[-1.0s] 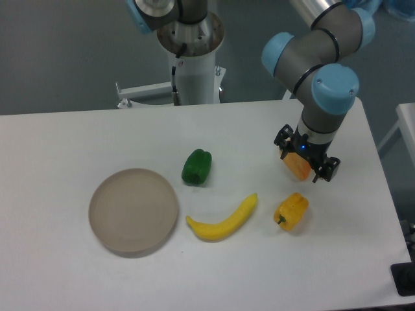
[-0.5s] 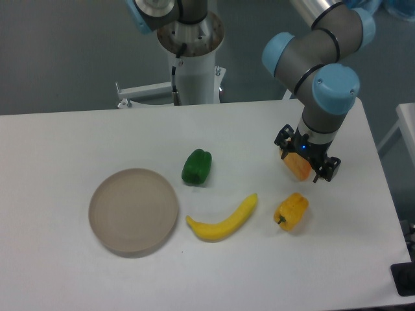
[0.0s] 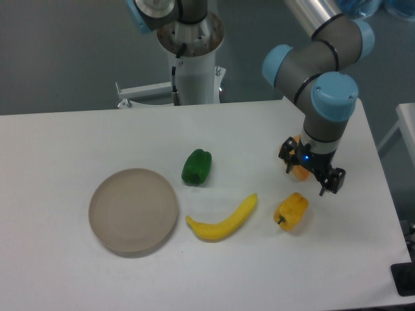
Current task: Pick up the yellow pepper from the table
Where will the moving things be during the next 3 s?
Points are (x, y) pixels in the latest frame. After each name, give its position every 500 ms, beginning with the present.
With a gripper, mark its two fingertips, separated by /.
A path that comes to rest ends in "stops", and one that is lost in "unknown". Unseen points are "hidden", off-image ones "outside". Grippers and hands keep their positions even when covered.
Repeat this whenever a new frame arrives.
yellow bell pepper: (291, 211) (291, 211) (291, 211) (291, 211) (290, 209) (298, 193) (304, 185)
gripper: (321, 190)/(290, 169) (322, 206)/(291, 186) (315, 214)/(286, 193) (310, 212)/(282, 191) (296, 210)/(283, 200) (305, 193)/(303, 191) (308, 178)/(307, 177)

